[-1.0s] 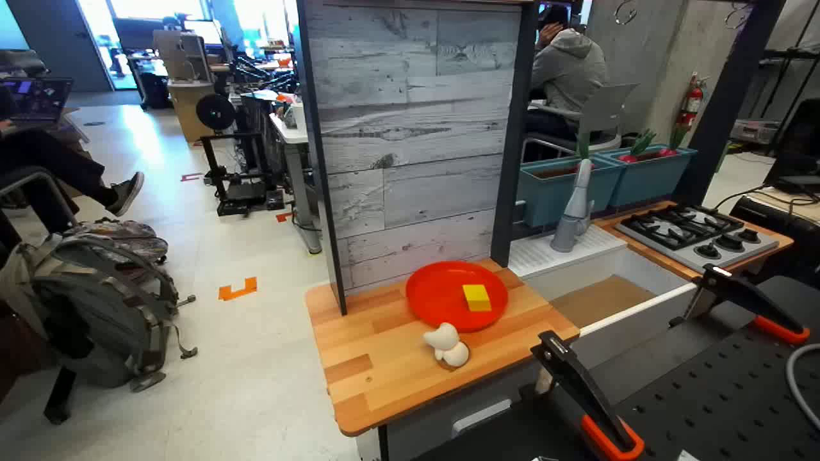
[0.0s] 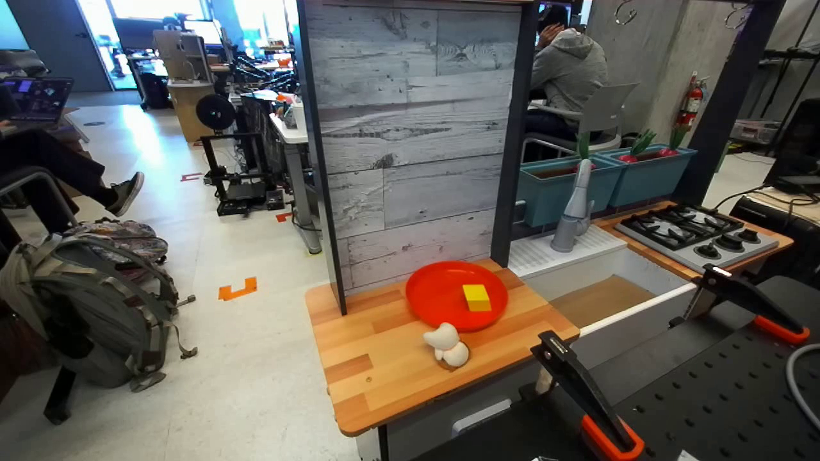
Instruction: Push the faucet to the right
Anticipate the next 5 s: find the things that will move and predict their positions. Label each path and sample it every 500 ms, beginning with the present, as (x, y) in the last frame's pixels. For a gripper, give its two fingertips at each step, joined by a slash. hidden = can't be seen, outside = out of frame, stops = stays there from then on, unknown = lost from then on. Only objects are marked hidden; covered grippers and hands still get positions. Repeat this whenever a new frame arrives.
gripper: outside (689, 95)/(631, 81) (689, 102)/(631, 90) (662, 127)/(605, 118) (638, 170)/(585, 163) (613, 183)/(563, 176) (599, 181)/(562, 175) (587, 184)/(574, 182) (602, 186)/(589, 186) (614, 185)/(602, 186) (627, 182)/(607, 186)

